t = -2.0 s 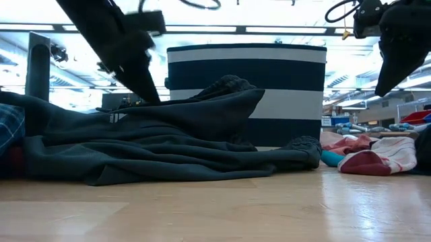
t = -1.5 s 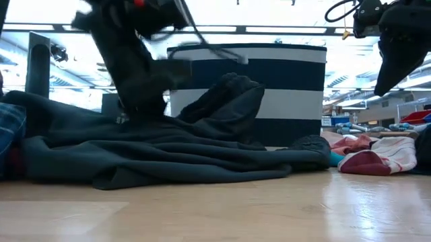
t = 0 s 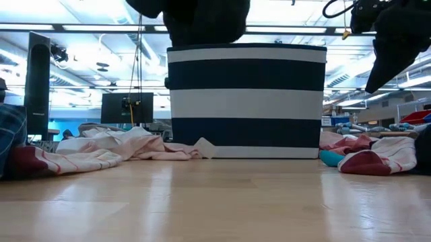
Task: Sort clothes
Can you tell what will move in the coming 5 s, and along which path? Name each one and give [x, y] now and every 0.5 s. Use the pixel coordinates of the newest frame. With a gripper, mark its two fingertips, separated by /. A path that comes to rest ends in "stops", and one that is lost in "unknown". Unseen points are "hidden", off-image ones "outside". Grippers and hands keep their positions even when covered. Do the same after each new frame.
dark green pants: [197, 10] [211, 34] [221, 77] hidden hidden hidden hidden hidden hidden hidden hidden
blue plaid garment: [8, 136] [8, 136] [8, 136] [8, 136] [8, 136] [8, 136] [8, 136] [8, 136] [9, 135] [20, 119] [70, 66]
white and maroon striped sock: [61, 162] [61, 162] [61, 162] [61, 162] [61, 162] [61, 162] [61, 162] [61, 162] [61, 162] [71, 157] [100, 144]
robot's left gripper: outside outside [244, 58]/[245, 58] [252, 117]/[256, 115] [243, 83]/[250, 78] [205, 34]/[209, 30] [129, 14]/[132, 8] [37, 69]/[38, 67] outside outside outside
robot's right gripper: [368, 92]/[369, 93] [368, 92]/[369, 93] [367, 92]/[368, 93] [365, 91]/[366, 92] [365, 90]/[365, 91] [365, 91]/[366, 92] [365, 90]/[366, 91] [362, 88]/[363, 90] [361, 88]/[362, 89] [360, 88]/[360, 89] [358, 87]/[358, 89]

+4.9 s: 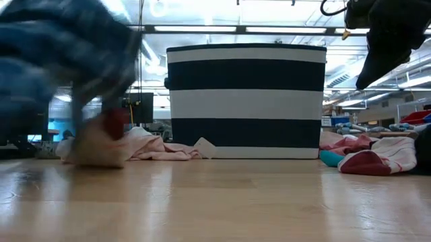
blue plaid garment: [57, 61] [121, 86] [197, 91] [218, 99] [214, 112] stops
white and maroon striped sock: [101, 141] [97, 156] [54, 161] stops
robot's left gripper: outside outside outside [237, 6]/[237, 6] [237, 87]/[237, 87] [229, 104]/[235, 101] [219, 60]/[224, 55] [208, 17]/[212, 12] [180, 14]/[183, 10] [136, 77]/[140, 74] [147, 125]/[147, 125]
robot's right gripper: [359, 87]/[359, 89] [356, 87]/[356, 88] [351, 86]/[352, 88] [350, 85]/[351, 87] [351, 85]/[351, 87] [351, 85]/[351, 87] [351, 85]/[351, 87] [352, 85]/[352, 87] [356, 82]/[356, 84] [329, 89]/[329, 91] [262, 117]/[262, 117]

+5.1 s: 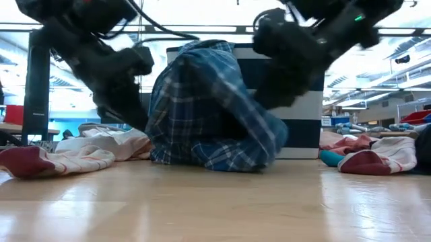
blue plaid garment: [211, 112] [201, 93] [240, 51] [243, 60] [246, 69] [248, 74] hidden hidden hidden hidden hidden
robot's left gripper: [152, 131]/[152, 131] [211, 76]/[211, 76] outside outside [204, 45]/[204, 45] [178, 62]/[178, 62] [155, 27]/[155, 27] [133, 42]/[133, 42] [126, 58]/[126, 58] [125, 59]/[125, 59] [121, 58]/[121, 58]
robot's right gripper: [241, 114]/[241, 114] [192, 59]/[192, 59] outside outside [257, 45]/[257, 45] [289, 53]/[289, 53] [273, 10]/[273, 10] [233, 62]/[233, 62] [258, 125]/[258, 125] [278, 48]/[278, 49] [337, 23]/[337, 23]

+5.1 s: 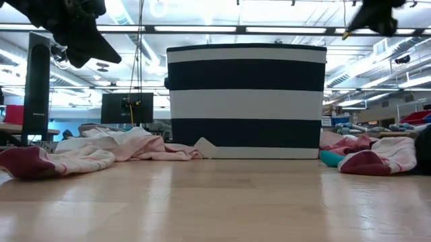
white and maroon striped sock: [380, 158] [380, 158] [380, 158] [377, 157] [364, 147] hidden hidden hidden hidden hidden hidden
robot's right gripper: [347, 34]/[347, 34] [367, 96]/[367, 96] [363, 112]/[365, 116] [385, 154]/[387, 155] [353, 124]/[353, 125] [266, 10]/[266, 10] [243, 19]/[244, 20] [256, 27]/[262, 30] [325, 26]/[333, 27] [353, 42]/[364, 41] [358, 104]/[371, 101]

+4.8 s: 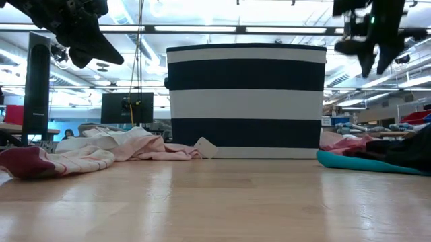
light pink cloth: [339, 142] [339, 142] [340, 142] [352, 136] [349, 110] [349, 99] [350, 101] [347, 102] [339, 48] [266, 30] hidden
coral pink cloth: [352, 146] [352, 146] [352, 146] [359, 141] [354, 114] [355, 103] [359, 118] [370, 138] stops
robot's right gripper: [365, 77]/[378, 74] [349, 129]/[361, 128] [361, 157]/[372, 156] [371, 126]/[371, 126] [351, 65]/[352, 66] [348, 63]/[349, 63] [347, 62]/[349, 63] [343, 57]/[343, 58] [322, 2]/[322, 2] outside [249, 49]/[252, 50]

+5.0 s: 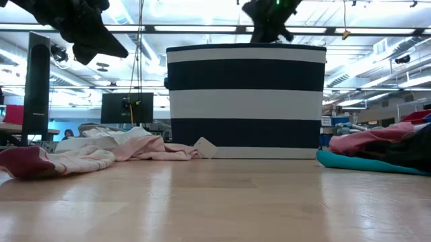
white cloth: [105, 141] [105, 141] [105, 141] [105, 141] [112, 131] [119, 121] [141, 89] [180, 42] [212, 24] hidden hidden
robot's left gripper: [127, 55]/[127, 54] [134, 44]/[134, 44] [130, 65]/[131, 63] [131, 88]/[134, 85] [130, 128]/[134, 130] [130, 124]/[130, 124] [153, 31]/[153, 31] outside outside [226, 33]/[226, 33] [240, 110]/[240, 109]
robot's right gripper: [249, 49]/[252, 50] [268, 37]/[275, 41] [300, 10]/[305, 19] [323, 61]/[330, 66] [322, 75]/[327, 85] [322, 72]/[325, 82] [324, 81]/[325, 88] [319, 98]/[321, 102] stops

